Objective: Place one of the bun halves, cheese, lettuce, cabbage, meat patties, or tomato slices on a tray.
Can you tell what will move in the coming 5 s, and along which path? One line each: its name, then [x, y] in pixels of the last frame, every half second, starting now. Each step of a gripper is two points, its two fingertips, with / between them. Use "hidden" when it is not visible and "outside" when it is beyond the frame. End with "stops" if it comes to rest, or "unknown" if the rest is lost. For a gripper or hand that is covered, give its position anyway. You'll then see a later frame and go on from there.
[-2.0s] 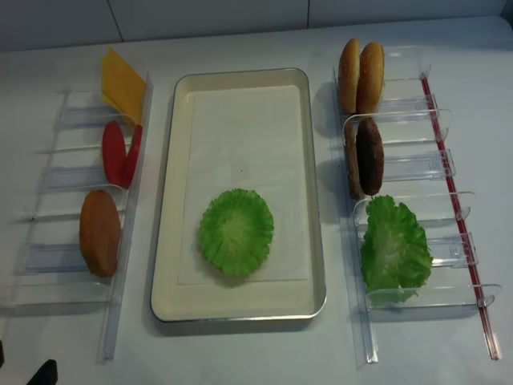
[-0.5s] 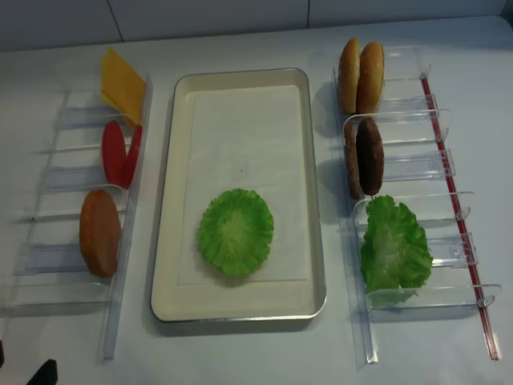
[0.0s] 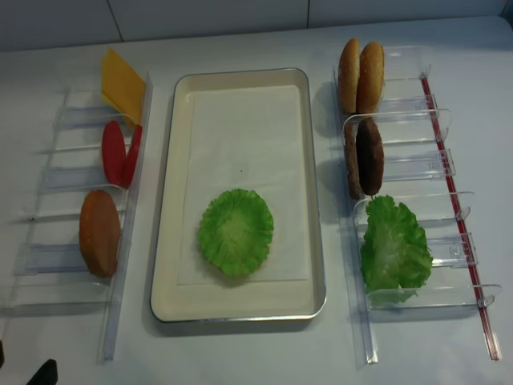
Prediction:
black robot gripper: [1, 343]/[53, 362] [0, 331]/[50, 349] [15, 243]/[67, 271] [41, 169]/[87, 195] [79, 159]/[117, 176] [117, 150]/[146, 156] [121, 149]/[147, 155] [123, 149]/[146, 153] [124, 145]/[146, 149] stops

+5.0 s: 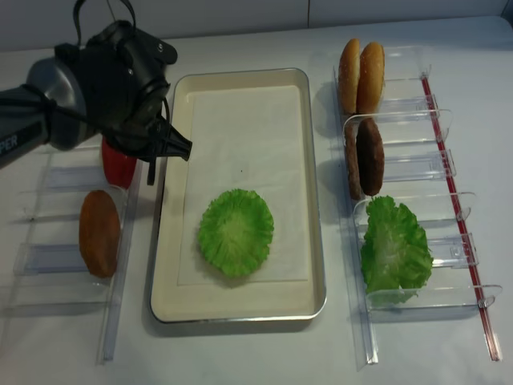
red tomato slice: [133, 156] [131, 156] [131, 153] [146, 130] [180, 129] [204, 133] [217, 152] [222, 181] [225, 193] [231, 199] [232, 207]
black robot gripper: [125, 145]/[144, 149] [129, 146]/[136, 148] [129, 144]/[135, 145] [141, 119]/[148, 120] [172, 117]/[179, 116] [194, 120]/[199, 117] [204, 140]/[208, 136] [209, 169]/[213, 164] [212, 181]/[216, 177] [218, 189]/[222, 184] [220, 196]/[224, 191]

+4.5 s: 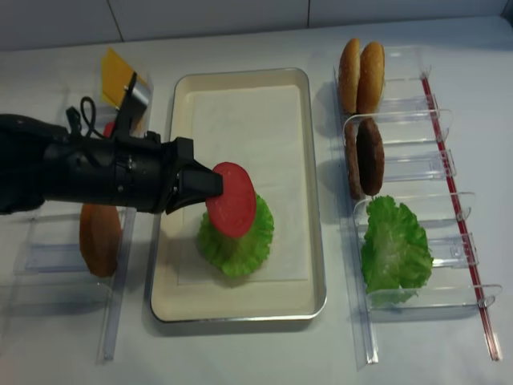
red tomato slice: [231, 200] [232, 207] [234, 214] [235, 219] [233, 222] [230, 226] stops
black robot gripper: [218, 189]/[222, 184] [220, 197]/[224, 191] [221, 204]/[225, 198] [222, 208]/[226, 203] [218, 213]/[227, 204] [212, 221]/[232, 202] [206, 214]/[230, 196] [187, 182]/[214, 173] [155, 149]/[184, 149] [124, 124]/[154, 129] [94, 100]/[123, 109]

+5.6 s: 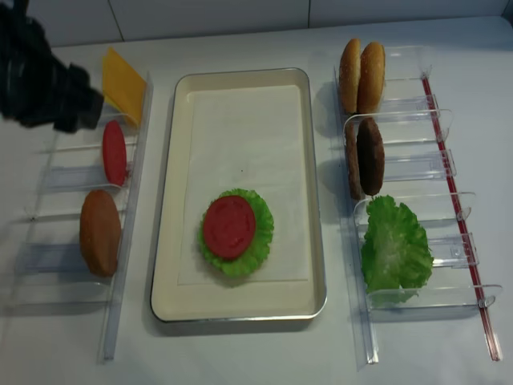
black robot gripper: [66, 122]/[94, 123] [40, 190]/[71, 188] [10, 221]/[47, 228] [2, 286]/[51, 299] [1, 323]/[53, 341] [0, 334]/[46, 351] [0, 334]/[38, 351] [0, 334]/[33, 351] [0, 337]/[39, 354] [0, 340]/[45, 358] [0, 337]/[44, 355]

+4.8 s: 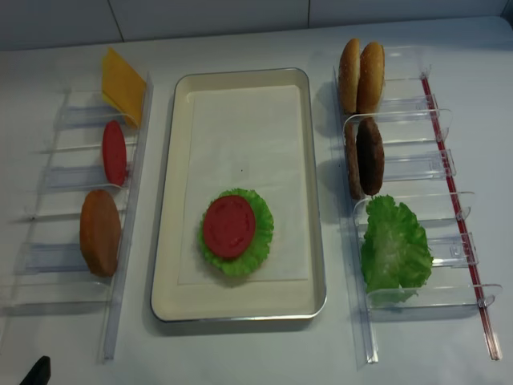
black robot gripper: [0, 340]/[47, 358] [0, 333]/[38, 351] stops

